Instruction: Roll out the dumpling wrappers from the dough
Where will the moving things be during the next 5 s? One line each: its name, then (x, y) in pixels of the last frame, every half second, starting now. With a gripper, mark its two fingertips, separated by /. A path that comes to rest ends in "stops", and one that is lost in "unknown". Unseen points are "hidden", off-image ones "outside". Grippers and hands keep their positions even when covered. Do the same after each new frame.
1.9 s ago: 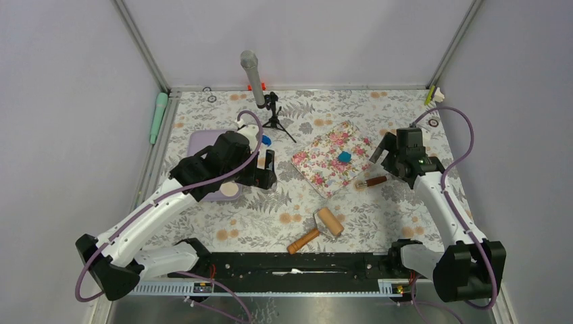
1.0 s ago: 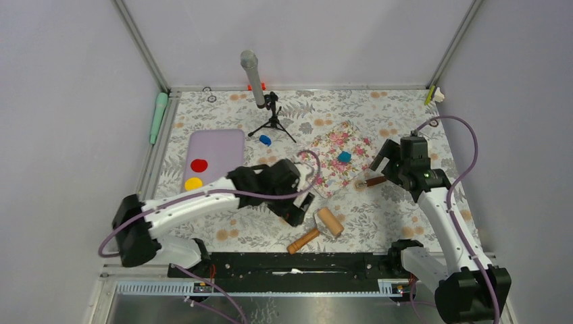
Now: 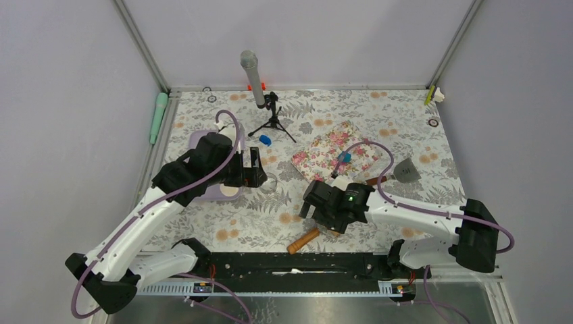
wooden dough roller: (319, 230) (319, 230) (319, 230) (313, 229) (309, 207) (302, 204) (296, 207) (294, 207) (289, 198) (272, 163) (273, 162)
robot's left gripper: (240, 175)/(266, 176) (234, 183)/(260, 184) (233, 187)/(260, 188) (236, 184)/(262, 186) (235, 160)/(257, 155) (259, 169)/(277, 165) (277, 191)/(295, 189) (285, 200)/(299, 198) (286, 192)/(294, 191) (273, 159)/(278, 164) (272, 157)/(276, 163)
robot's right gripper: (303, 216)/(327, 226) (300, 229)/(321, 243) (304, 233)/(316, 242) (308, 233)/(312, 236) (306, 217)/(312, 215) (305, 211)/(310, 206) (301, 213)/(304, 207) (299, 211)/(302, 205) (297, 214)/(312, 192) (313, 172)/(328, 157) (305, 159)/(302, 151)

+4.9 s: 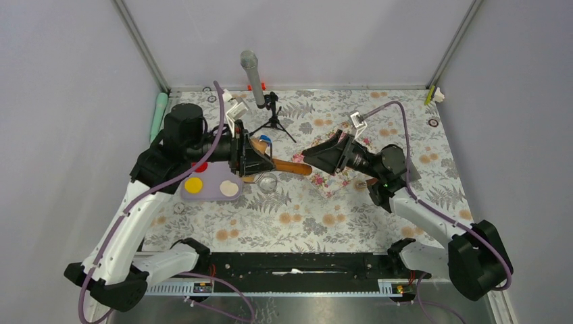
wooden dough roller: (273, 163) (273, 157) (273, 152) (272, 150) (271, 149) (271, 147) (270, 147) (270, 147) (280, 143) (310, 130) (347, 130)
robot's left gripper: (271, 158)/(275, 165) (276, 146)/(279, 148) (277, 146)/(280, 147) (275, 143)/(277, 144) (275, 143)/(277, 143) (273, 142)/(276, 142) (273, 142)/(275, 142) (272, 142)/(275, 141) (271, 144)/(274, 142) (261, 140)/(275, 134) (233, 142)/(257, 140)
robot's right gripper: (304, 158)/(303, 151) (308, 165)/(301, 152) (297, 165)/(291, 156) (293, 163)/(288, 156) (290, 156)/(287, 154) (291, 157)/(285, 151) (288, 154)/(285, 152) (287, 156)/(285, 152) (287, 156)/(286, 153) (289, 153)/(289, 152) (365, 128)/(369, 132)

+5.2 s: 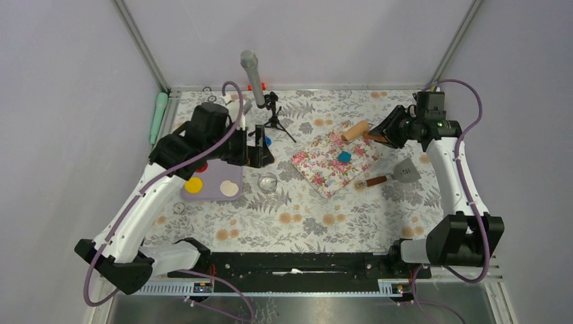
wooden dough roller: (367, 134) (348, 133) (352, 142) (353, 146) (351, 147) (350, 148) (350, 149) (350, 150) (351, 150) (347, 144) (346, 144)
robot's left gripper: (248, 155)/(273, 158) (233, 154)/(261, 157) (229, 155)/(257, 159) (229, 155)/(257, 159) (229, 156)/(257, 159) (230, 156)/(257, 160) (229, 156)/(257, 160) (229, 160)/(257, 163) (230, 160)/(258, 163) (230, 162)/(257, 166) (237, 165)/(264, 168)
robot's right gripper: (370, 133)/(374, 138) (351, 128)/(357, 130) (352, 135)/(359, 136) (352, 142)/(359, 143) (350, 143)/(357, 143) (351, 144)/(358, 145) (351, 145)/(358, 145) (350, 146)/(357, 147) (351, 147)/(358, 147) (347, 137)/(354, 138) (345, 142)/(352, 142)

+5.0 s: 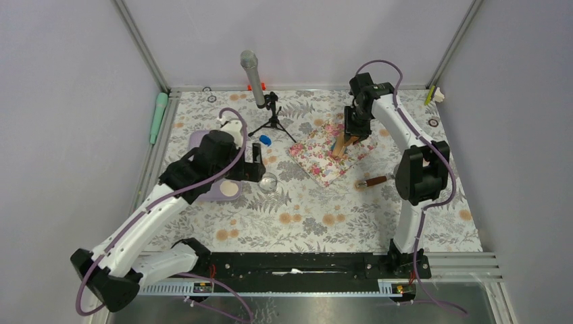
wooden dough roller: (346, 144) (346, 144) (345, 144) (345, 144) (346, 142) (350, 146) (352, 165) (353, 170) (353, 169) (352, 164) (350, 160)
floral tray: (332, 153) (332, 153) (332, 153) (331, 153) (333, 161) (340, 174) stops
blue dough piece: (337, 149) (337, 149) (336, 149) (336, 149) (338, 157) (342, 174) stops
robot's left gripper: (239, 165)/(265, 169) (282, 164)/(306, 161) (291, 170)/(308, 164) (294, 171)/(304, 167) (300, 168)/(300, 167) (298, 182)/(300, 181) (291, 172)/(301, 171) (281, 164)/(294, 163) (278, 170)/(292, 171) (282, 172)/(301, 174) (265, 171)/(289, 168)
robot's right gripper: (346, 143)/(352, 143) (345, 146)/(352, 147) (345, 142)/(352, 143) (345, 144)/(352, 144) (344, 139)/(350, 140) (351, 149)/(358, 150) (353, 164)/(361, 165) (355, 168)/(362, 169) (355, 170)/(362, 170) (355, 163)/(362, 163) (353, 164)/(360, 163)

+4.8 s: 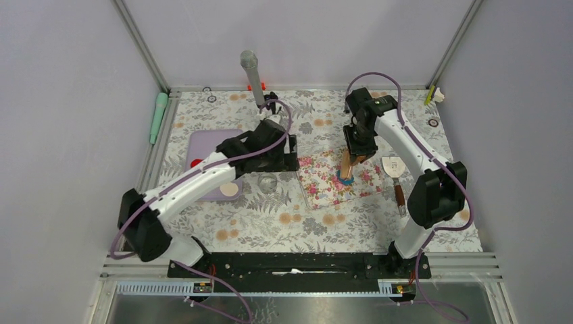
wooden dough roller: (351, 162) (348, 156) (350, 165) (351, 169) (350, 168) (349, 167) (347, 167) (339, 161) (330, 156) (335, 156) (339, 155)
floral tray: (339, 178) (338, 178) (338, 178) (338, 178) (338, 178) (338, 178) (338, 178) (329, 171) (318, 163) (324, 163) (328, 164)
blue dough piece: (345, 177) (345, 177) (345, 177) (344, 177) (344, 177) (344, 176) (343, 176) (332, 169) (320, 162) (327, 162) (331, 164)
robot's left gripper: (274, 167)/(298, 165) (258, 168)/(281, 164) (252, 176)/(276, 173) (257, 177)/(280, 174) (260, 180)/(283, 178) (263, 179)/(286, 178) (264, 180)/(288, 178) (265, 180)/(288, 179) (267, 167)/(286, 166) (268, 162)/(284, 161) (281, 156)/(294, 155)
robot's right gripper: (352, 162)/(360, 161) (349, 156)/(356, 155) (352, 168)/(359, 167) (352, 166)/(359, 166) (350, 165)/(357, 165) (349, 164)/(356, 164) (347, 163)/(355, 163) (329, 151)/(335, 152) (331, 154)/(337, 155) (338, 155)/(345, 156) (339, 155)/(346, 157)

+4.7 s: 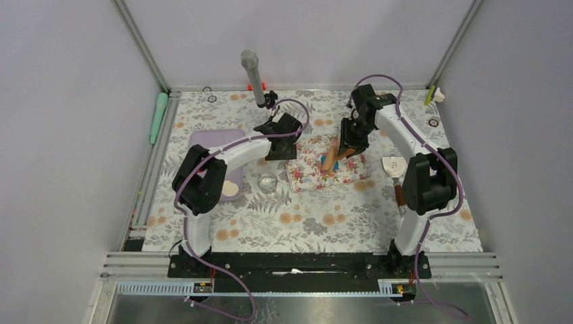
wooden dough roller: (338, 157) (340, 153) (342, 154) (345, 165) (346, 170) (342, 168) (340, 167) (339, 172) (338, 177) (335, 175) (329, 168)
floral tray: (326, 163) (329, 166) (331, 170) (331, 175) (329, 179) (328, 180) (331, 182) (330, 181) stops
blue dough piece: (329, 163) (333, 165) (335, 169) (334, 177) (333, 182) (332, 182) (334, 183) (333, 183) (332, 182) stops
robot's left gripper: (275, 157)/(290, 156) (282, 162)/(294, 161) (292, 165)/(292, 165) (291, 169)/(292, 169) (291, 169)/(291, 169) stops
robot's right gripper: (339, 155)/(345, 156) (339, 154)/(346, 156) (348, 152)/(355, 154) (347, 168)/(354, 170) (345, 172)/(351, 176) (338, 165)/(344, 169) (343, 159)/(348, 163) (343, 186)/(348, 190) (339, 183)/(344, 187) (337, 181)/(342, 185) (331, 172)/(335, 177)

